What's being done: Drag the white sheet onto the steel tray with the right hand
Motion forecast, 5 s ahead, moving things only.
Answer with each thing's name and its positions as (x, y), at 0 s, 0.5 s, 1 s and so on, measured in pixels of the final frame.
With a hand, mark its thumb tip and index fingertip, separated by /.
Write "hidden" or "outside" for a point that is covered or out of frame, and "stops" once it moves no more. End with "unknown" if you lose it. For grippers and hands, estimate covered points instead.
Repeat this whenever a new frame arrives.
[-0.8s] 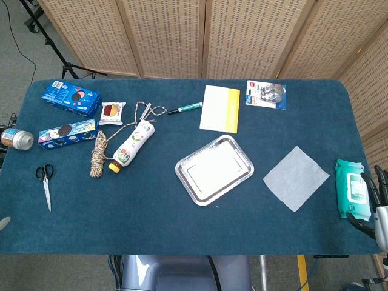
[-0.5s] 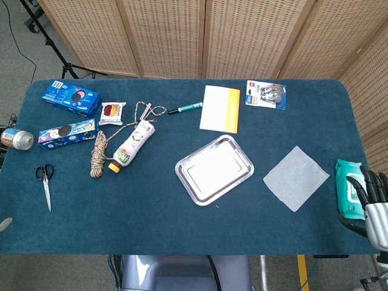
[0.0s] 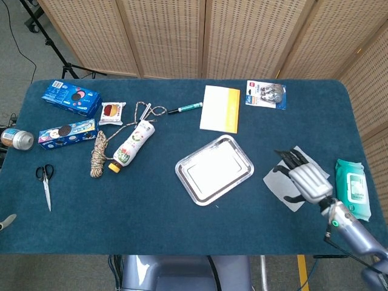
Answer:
white sheet: (296, 179) (296, 179) (296, 179) (297, 179) (298, 179) (277, 176) (250, 175) (225, 175) (217, 169) stops
right robot hand: (284, 198)/(273, 170) (267, 176)/(259, 159) (267, 180)/(260, 165) (268, 183)/(263, 170) (271, 181)/(269, 173) (252, 175)/(249, 168) (226, 172)/(220, 169) (198, 172)/(192, 171) (189, 171)/(184, 165) (187, 169)/(182, 164) (190, 169)/(184, 161)

